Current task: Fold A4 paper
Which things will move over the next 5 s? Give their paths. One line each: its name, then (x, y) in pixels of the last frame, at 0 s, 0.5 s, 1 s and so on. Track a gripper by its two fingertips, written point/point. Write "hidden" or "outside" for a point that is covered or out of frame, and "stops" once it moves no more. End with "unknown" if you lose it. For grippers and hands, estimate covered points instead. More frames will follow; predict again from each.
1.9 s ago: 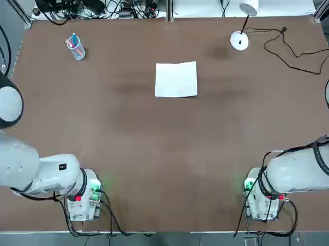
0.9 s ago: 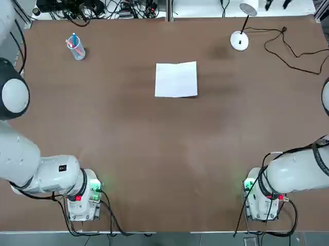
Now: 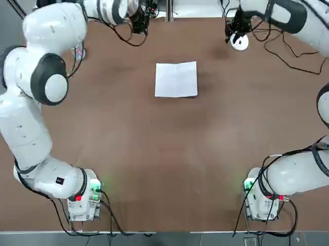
white paper sheet: (176, 79) (176, 79) (176, 79) (176, 80) (176, 80) (175, 80) (174, 79) (173, 78) (170, 78) (168, 77) (167, 77)
left gripper: (147, 35)/(142, 32) (157, 55)/(154, 54) (160, 64)/(157, 63) (160, 66)/(157, 65) (161, 67)/(158, 67) (161, 69)/(158, 68) (161, 69)/(158, 68) (161, 68)/(158, 68) (161, 67)/(159, 67) (161, 65)/(159, 65) (157, 61)/(154, 61)
right gripper: (227, 43)/(234, 43) (216, 56)/(221, 58) (204, 73)/(206, 76) (200, 74)/(203, 77) (197, 75)/(199, 78) (194, 75)/(195, 78) (190, 72)/(192, 76) (186, 71)/(187, 74) (180, 73)/(181, 76) (173, 75)/(175, 77) (172, 80)/(173, 81)

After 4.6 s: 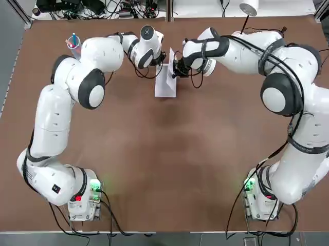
left gripper: (161, 65)/(159, 65) (156, 59)/(153, 60) (151, 54)/(147, 54) (146, 47)/(140, 48) (141, 35)/(130, 42) (127, 26)/(114, 34) (105, 19)/(94, 25) outside outside outside outside
right gripper: (172, 76)/(173, 77) (172, 81)/(173, 83) (173, 86)/(174, 88) (173, 90)/(174, 92) (173, 89)/(174, 91) (172, 87)/(173, 88) (171, 83)/(173, 84) (172, 78)/(173, 79) (173, 72)/(174, 73) (174, 64)/(175, 66) (177, 55)/(178, 57)

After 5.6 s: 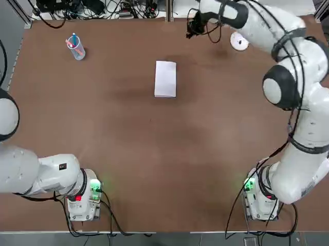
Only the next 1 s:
right gripper: (187, 36)/(189, 38) (227, 23)/(238, 22) (261, 8)/(278, 9)

